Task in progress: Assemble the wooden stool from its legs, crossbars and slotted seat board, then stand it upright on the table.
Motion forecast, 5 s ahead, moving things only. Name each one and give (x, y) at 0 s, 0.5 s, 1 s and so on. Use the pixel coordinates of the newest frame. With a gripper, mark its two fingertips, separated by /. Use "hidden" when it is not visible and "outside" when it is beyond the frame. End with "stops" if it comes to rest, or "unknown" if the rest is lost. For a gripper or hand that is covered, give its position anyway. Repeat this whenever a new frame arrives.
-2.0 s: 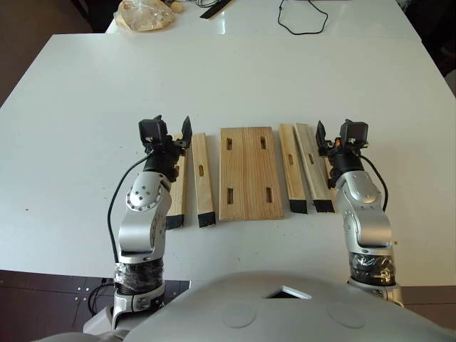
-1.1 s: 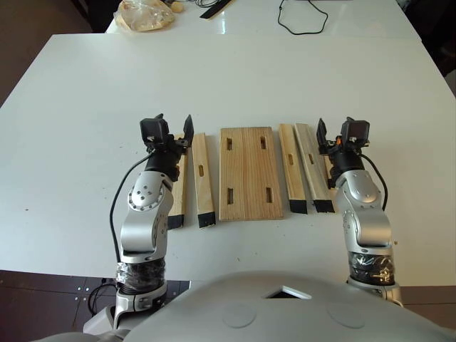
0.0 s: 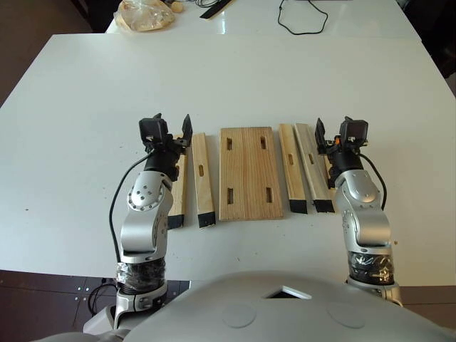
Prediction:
wooden crossbar with one black end: hidden (159, 180) (159, 180) (157, 179) (145, 173) (147, 77) (229, 28) (301, 54) (316, 79) (307, 94) (325, 117)
left gripper: (160, 113)/(188, 113) (127, 130)/(157, 137) (135, 164)/(164, 174) (138, 182)/(162, 189) (131, 179)/(149, 182) (135, 97)/(152, 102) (207, 51)/(222, 65) (265, 77)/(275, 97) (277, 99)/(286, 121) (260, 126)/(267, 146) (241, 140)/(253, 163)
right gripper: (318, 118)/(346, 116) (330, 115)/(358, 115) (334, 121)/(364, 123) (337, 122)/(366, 125) (338, 118)/(368, 121) (333, 73)/(361, 67) (319, 60)/(324, 35) (312, 75)/(299, 40) (301, 89)/(293, 65) (293, 100)/(292, 83) (314, 124)/(314, 109)

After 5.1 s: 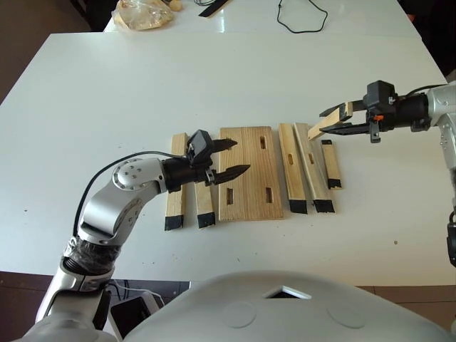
wooden crossbar with one black end: (330, 122) (330, 145) (329, 159) (326, 160) (323, 161) (323, 157) (324, 152) (325, 148) stops
pale wooden leg: (313, 167) (317, 173) (320, 177) (320, 179) (321, 181) (320, 177) (318, 173) (317, 169) stops
left gripper: (238, 143)/(251, 165) (242, 144)/(255, 167) (245, 146)/(259, 170) (248, 151)/(260, 175) (251, 155)/(262, 180) (248, 153)/(260, 177) (245, 150)/(257, 174) (242, 148)/(255, 171) (237, 145)/(251, 166) (234, 144)/(249, 164) (232, 148)/(247, 167)
right gripper: (319, 130)/(319, 115) (321, 154)/(319, 139) (320, 171)/(318, 156) (316, 176)/(313, 160) (311, 182)/(309, 165) (313, 156)/(313, 135) (315, 129)/(317, 106) (317, 103)/(321, 77) (302, 94)/(310, 70) (286, 124)/(292, 103) (297, 121)/(299, 91)

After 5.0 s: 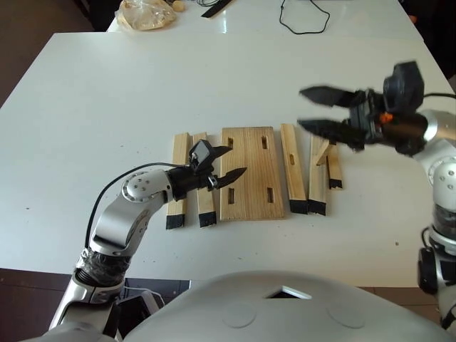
left gripper: (232, 148)/(247, 167) (230, 150)/(246, 168) (230, 153)/(246, 172) (229, 155)/(245, 172) (228, 155)/(244, 172) (227, 156)/(244, 173) (229, 155)/(246, 173) (226, 158)/(243, 175) stops
right gripper: (297, 121)/(299, 91) (309, 209)/(310, 187) (331, 212)/(326, 191) (338, 208)/(334, 187) (340, 212)/(336, 190) (313, 212)/(313, 190) (316, 211)/(316, 189) (321, 187)/(332, 166) (315, 183)/(334, 164) (311, 190)/(329, 173) (313, 188)/(330, 175)

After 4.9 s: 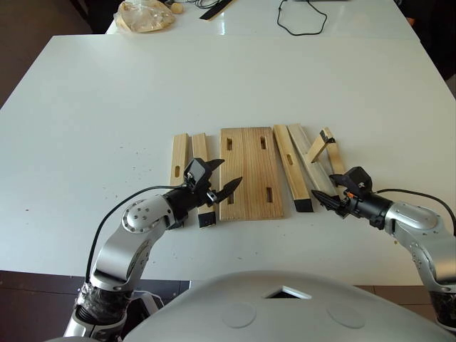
wooden crossbar with one black end: (318, 145) (320, 141) (326, 106) (326, 51) (298, 28) (297, 40) (308, 68) (284, 112) (252, 157) (246, 175) (251, 179)
pale wooden leg: (314, 167) (311, 162) (316, 135) (299, 93) (237, 70) (220, 91) (222, 115) (209, 136) (192, 163) (192, 176) (200, 179)
slotted wooden seat board: (249, 174) (242, 180) stops
left gripper: (225, 160)/(243, 177) (224, 160)/(242, 177) (218, 143)/(237, 160) (212, 108)/(232, 118) (224, 81)/(247, 98) (231, 92)/(255, 108) (243, 110)/(259, 130) (230, 131)/(239, 155) (211, 158)/(217, 182) (210, 172)/(215, 194) (217, 175)/(222, 197)
right gripper: (311, 190)/(328, 175) (318, 184)/(334, 175) (319, 155)/(339, 150) (309, 120)/(331, 116) (309, 129)/(320, 110) (302, 150)/(309, 123) (296, 167)/(294, 138) (307, 168)/(305, 143) (311, 168)/(313, 145) (305, 170)/(309, 148) (301, 172)/(305, 149)

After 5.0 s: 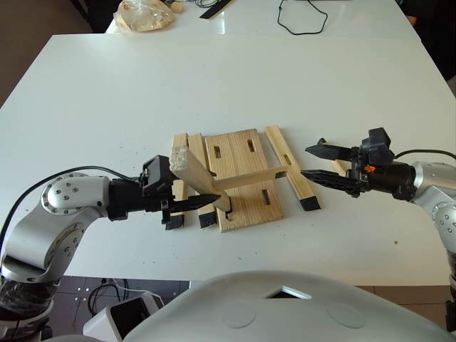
wooden crossbar with one black end: (251, 179) (258, 193) (259, 182) stops
pale wooden leg: (200, 179) (205, 196) (209, 177) stops
slotted wooden leg: (177, 181) (177, 181) (177, 181) (177, 181) (177, 181) (177, 181) (172, 178) (162, 143) (147, 7) (274, 32) (322, 52)
slotted wooden seat board: (242, 180) (250, 181) (254, 173) stops
left gripper: (217, 175)/(222, 197) (224, 186)/(227, 209) (228, 172)/(228, 194) (210, 177)/(214, 207) (179, 179)/(195, 199) (154, 185)/(181, 195) (155, 193)/(179, 201) (145, 158)/(166, 164) (128, 35)/(158, 46) (210, 65)/(235, 100) (243, 84)/(263, 128)
right gripper: (301, 172)/(305, 149) (302, 170)/(306, 148) (300, 165)/(306, 143) (299, 162)/(306, 142) (309, 165)/(318, 146) (316, 168)/(328, 149) (314, 169)/(326, 151) (318, 155)/(329, 136) (350, 93)/(362, 74) (344, 62)/(329, 25) (330, 60)/(310, 19)

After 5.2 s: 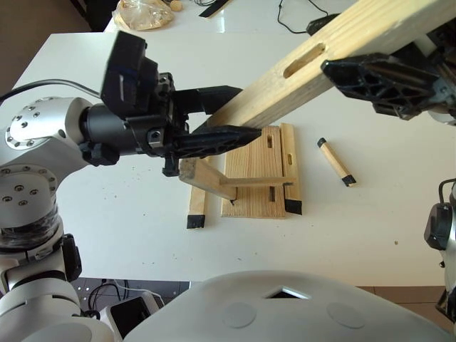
wooden crossbar with one black end: (259, 182) (259, 182) (259, 182) (259, 182) (258, 182) (262, 183) (267, 186) (263, 189) (259, 189) (256, 192) (254, 193)
pale wooden leg: (207, 176) (207, 176) (207, 176) (207, 176) (206, 176) (209, 177) (216, 184) (212, 193) (209, 196) (205, 201) (203, 204)
slotted wooden leg: (321, 59) (329, 45) (336, 93) (332, 151) (326, 173) (326, 176) (325, 178) (317, 179) (313, 176) (309, 177) (306, 178)
slotted wooden seat board: (254, 172) (254, 172) (254, 172) (254, 172) (253, 172) (255, 173) (259, 175) (254, 177) (251, 178) (246, 179) (242, 180)
left gripper: (242, 89)/(261, 132) (235, 56)/(254, 94) (194, 93)/(209, 120) (179, 147)/(191, 172) (191, 162)/(201, 190) (198, 165)/(208, 192) (206, 165)/(215, 193) (234, 158)/(238, 187) (279, 145)/(278, 172) (275, 144)/(275, 168) (273, 144)/(274, 166)
right gripper: (321, 66)/(306, 28) (320, 51)/(316, 19) (317, 105)/(319, 79) (310, 169)/(310, 144) (304, 190)/(303, 165) (306, 193)/(305, 168) (306, 195)/(303, 170) (299, 197)/(294, 172) (296, 195)/(290, 171) (292, 196)/(285, 172) (290, 197)/(283, 172)

